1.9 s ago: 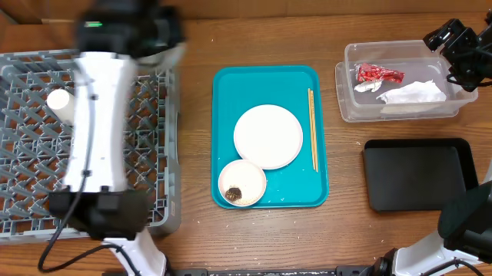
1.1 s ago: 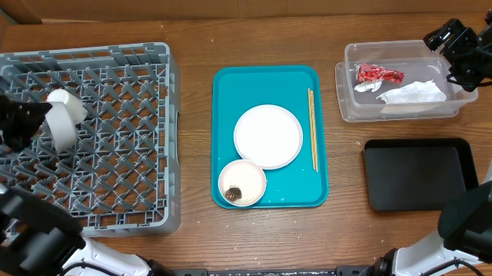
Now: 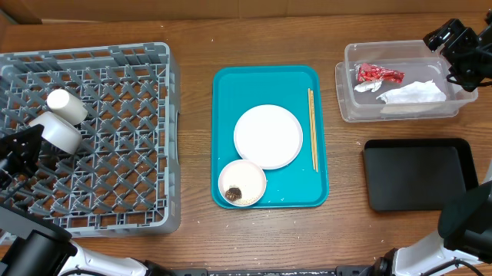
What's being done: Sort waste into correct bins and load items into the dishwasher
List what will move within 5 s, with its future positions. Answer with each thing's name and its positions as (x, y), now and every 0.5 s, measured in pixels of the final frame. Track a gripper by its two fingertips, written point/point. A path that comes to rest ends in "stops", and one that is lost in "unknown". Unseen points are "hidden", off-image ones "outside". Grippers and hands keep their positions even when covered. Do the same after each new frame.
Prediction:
white bowl: (56, 132) (52, 140) (52, 153) (52, 154) (52, 156) stops
pale pink plate: (268, 136) (268, 136) (268, 136) (268, 136) (268, 136) (268, 136) (268, 136) (268, 136) (268, 136) (268, 136) (245, 116)
robot's left gripper: (43, 128)/(43, 127) (40, 151)/(36, 143) (4, 143)/(4, 143) (48, 132)/(48, 132) (38, 156)/(38, 156) (36, 151)/(36, 151) (162, 55)/(195, 50) (263, 104)/(295, 116) (297, 132)/(311, 141) (292, 143)/(304, 149) (298, 144)/(299, 144)

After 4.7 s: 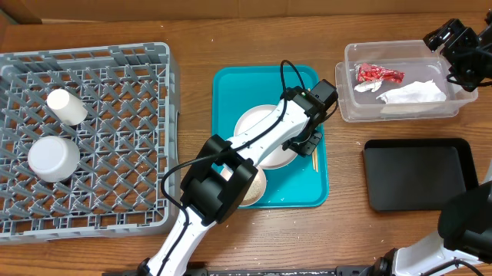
pale pink plate: (268, 136) (230, 103) (191, 69) (145, 50) (108, 58) (111, 68) (109, 72) (107, 78) stops
robot's left gripper: (292, 145)/(302, 150) (299, 141)/(299, 141) (273, 59)/(273, 59) (157, 29)/(157, 29) (108, 46)/(108, 46) (111, 55)/(111, 55) (112, 60)/(113, 59) (99, 71)/(106, 66) (66, 33)/(89, 20) (235, 39)/(252, 39) (310, 105)/(322, 106)

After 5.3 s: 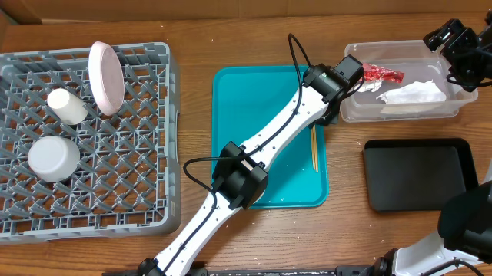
pale pink plate: (106, 78) (115, 78) (117, 77) (118, 77) (118, 77) (118, 77) hidden hidden hidden (118, 77) (118, 77)
wooden chopstick: (311, 129) (311, 129) (311, 129) (308, 128) (283, 111) (203, 68) (178, 80) (162, 93) (160, 101) stops
robot's left gripper: (308, 115)/(316, 116) (305, 112)/(314, 112) (303, 116)/(312, 116) (307, 117)/(307, 117) (299, 95)/(299, 95) (185, 44)/(185, 44) (153, 75)/(153, 75) (147, 75)/(158, 74) (191, 47)/(210, 44) (319, 97)/(334, 97) (306, 109)/(317, 109)

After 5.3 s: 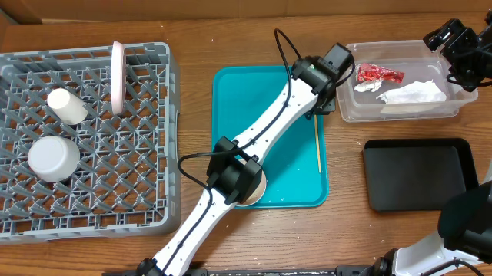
wooden chopstick: (317, 132) (317, 132) (309, 135) (301, 138) (216, 107) (151, 88) (163, 100) (162, 103) stops
robot's left gripper: (309, 107)/(320, 107) (309, 109)/(320, 108) (307, 113)/(316, 112) (301, 117)/(301, 117) (208, 62)/(208, 62) (152, 61)/(153, 61) (145, 70)/(165, 70) (146, 55)/(173, 52) (29, 48)/(68, 15) (1, 72)/(33, 31) (1, 72)/(33, 31)
robot's right gripper: (424, 41)/(451, 69) (424, 41)/(451, 69) (424, 41)/(451, 69) (424, 41)/(451, 69) (424, 41)/(451, 69) (424, 41)/(451, 69) (424, 41)/(451, 69) (424, 41)/(451, 69) (424, 41)/(451, 69) (393, 45)/(410, 74) (234, 129)/(268, 126)

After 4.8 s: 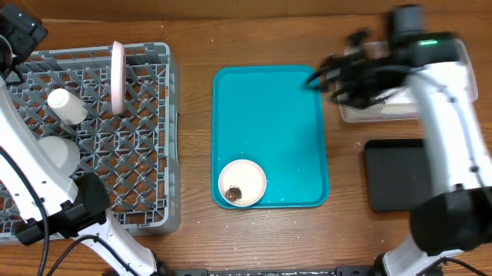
small pink bowl: (242, 183) (242, 183) (242, 183) (242, 183) (253, 177) (283, 145) (376, 126) (433, 125) (430, 146) (424, 164) (440, 152)
white rice: (244, 186) (244, 186) (244, 186) (244, 186) (255, 180) (285, 149) (375, 128) (433, 128) (434, 150) (429, 175) (437, 182)
brown food scrap: (234, 194) (234, 194) (234, 194) (233, 194) (245, 188) (274, 157) (364, 131) (421, 119) hidden hidden (450, 196)
robot's right gripper: (293, 94)/(320, 103) (203, 159)/(231, 155) (210, 177)/(232, 175) (212, 189)/(225, 187) (232, 185)/(233, 185) (263, 147)/(263, 147) (363, 101)/(363, 101) (424, 110)/(424, 110) (428, 128)/(428, 128) (433, 149)/(433, 149) (451, 140)/(451, 140)

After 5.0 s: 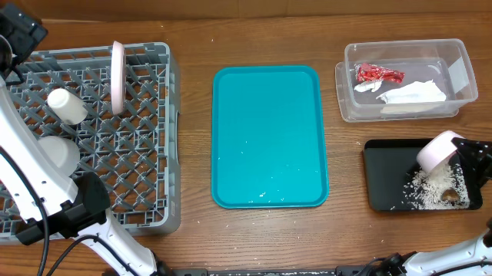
small pink bowl: (440, 152) (439, 148) (435, 142) (433, 137) (432, 135) (432, 130) (417, 106) (338, 82) (254, 111) (237, 127) (237, 127)
robot's right gripper: (451, 140)/(451, 140) (454, 136)/(454, 136) (449, 130)/(449, 130) (449, 125)/(449, 125) (451, 119)/(451, 119) (450, 117)/(450, 117) (428, 90)/(428, 90) (315, 66)/(315, 66) (233, 117)/(233, 117) (228, 129)/(261, 128) (352, 27)/(393, 46)

